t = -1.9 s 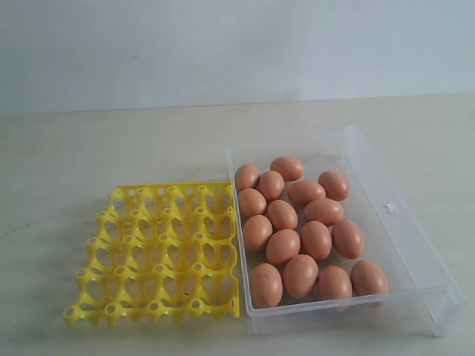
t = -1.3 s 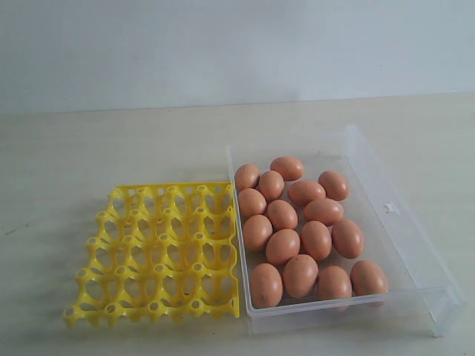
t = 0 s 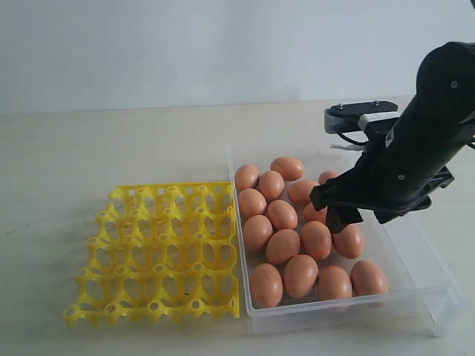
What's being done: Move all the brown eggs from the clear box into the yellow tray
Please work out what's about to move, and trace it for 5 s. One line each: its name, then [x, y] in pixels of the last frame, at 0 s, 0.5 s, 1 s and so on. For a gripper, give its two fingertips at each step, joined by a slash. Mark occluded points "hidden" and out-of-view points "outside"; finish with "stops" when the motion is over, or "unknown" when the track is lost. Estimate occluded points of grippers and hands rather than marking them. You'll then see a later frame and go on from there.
brown egg: [347, 239] [348, 239] hidden hidden hidden [117, 154] [114, 180] [115, 191] [116, 201] stops
robot's right gripper: [330, 226]/[378, 218] [330, 236]/[373, 228] [333, 229]/[365, 221] [192, 111]/[224, 98] [118, 158]/[147, 145] [101, 160]/[129, 152] [98, 185]/[125, 177] [101, 194]/[128, 183] [94, 180]/[128, 167] [247, 109]/[249, 108] [339, 188]/[353, 186]

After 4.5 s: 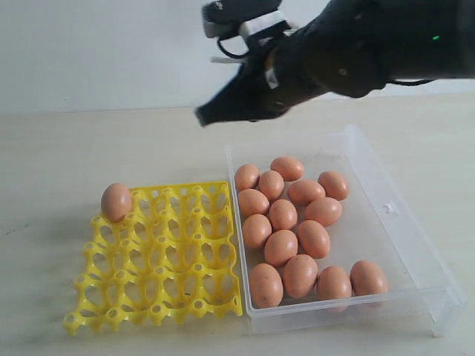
brown egg: [314, 239] [314, 239] [314, 239] [320, 240] [275, 148] [210, 149] [144, 179] [147, 202] stops
robot's right gripper: [247, 109]/[249, 108] [339, 188]/[353, 186] [301, 225]/[339, 221] [300, 241]/[331, 237] [256, 132]/[288, 125] [141, 164]/[169, 155] [124, 179]/[150, 172] [122, 181]/[150, 176] [179, 109]/[192, 107] [329, 193]/[336, 181] [317, 232]/[321, 196]

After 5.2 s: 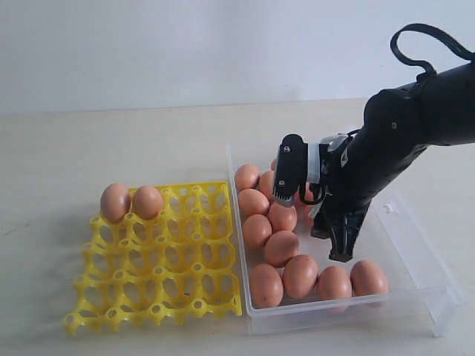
brown egg: [282, 215] [282, 215] [282, 215] [282, 215] [282, 215] [284, 217] [282, 191] [238, 167] [184, 180] [173, 179] [175, 187]
brown egg: [324, 211] hidden [365, 240] [346, 220] [341, 210] [337, 208] stops
robot's right gripper: [318, 236]/[320, 200] [316, 226]/[316, 224] [297, 190]/[297, 190] [271, 188]/[301, 187] [267, 209]/[305, 207] [265, 213]/[296, 211] [267, 195]/[297, 191] [201, 144]/[231, 133] [165, 186]/[192, 176] [153, 177]/[179, 167] [153, 186]/[185, 171]

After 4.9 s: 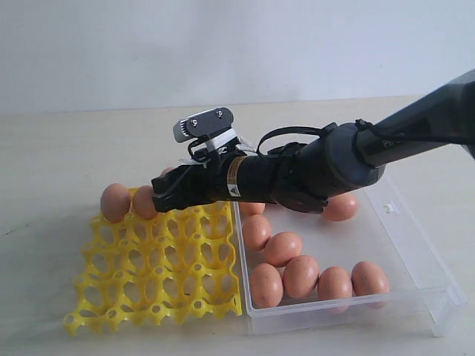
brown egg: [173, 185] [181, 198] stops
brown egg: [339, 206] [339, 206] [341, 206] [340, 207] [343, 219] [282, 159] hidden hidden hidden hidden [213, 196]
robot's right gripper: [155, 184]/[182, 171] [211, 153]/[229, 144] [325, 178]/[325, 177] [339, 215]/[340, 175] [334, 242]/[333, 212] [264, 141]/[287, 121] [186, 120]/[215, 110] [178, 159]/[204, 148] [184, 167]/[209, 157] [187, 169]/[212, 160] [186, 174]/[217, 165]

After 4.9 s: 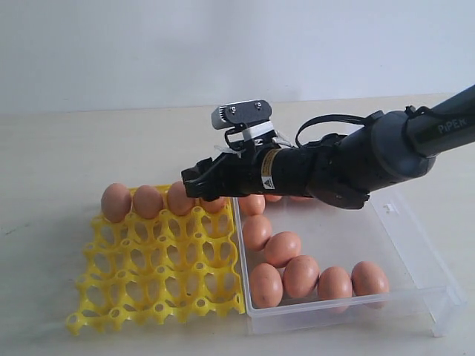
brown egg: [370, 283] [370, 283] [372, 285] [373, 286] hidden hidden hidden hidden [100, 213] [105, 224] [111, 231]
robot's right gripper: [184, 176]/[215, 167] [319, 126]/[323, 124] [339, 252]/[382, 249] [341, 268]/[382, 264] [345, 261]/[380, 256] [297, 144]/[329, 141] [184, 155]/[212, 148] [79, 175]/[112, 166] [78, 206]/[109, 196] [78, 205]/[110, 195] [88, 168]/[118, 163]

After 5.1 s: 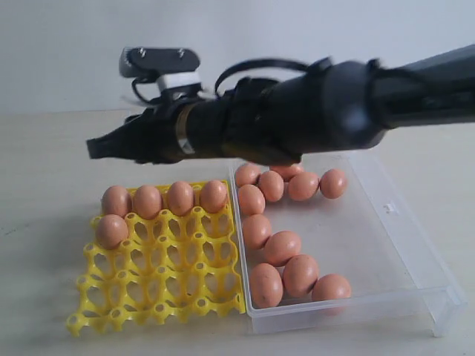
brown egg: [283, 248] [283, 248] [283, 248] [282, 248] hidden [212, 174] [145, 193] [142, 205] [147, 224] stops
robot's right gripper: [130, 137]/[145, 134] [298, 202]/[308, 200] [276, 228]/[316, 228] [265, 234]/[305, 235] [266, 243]/[299, 243] [156, 191]/[187, 170] [123, 209]/[151, 189] [126, 217]/[155, 200] [145, 187]/[175, 172] [298, 210]/[310, 206] [272, 245]/[317, 238]

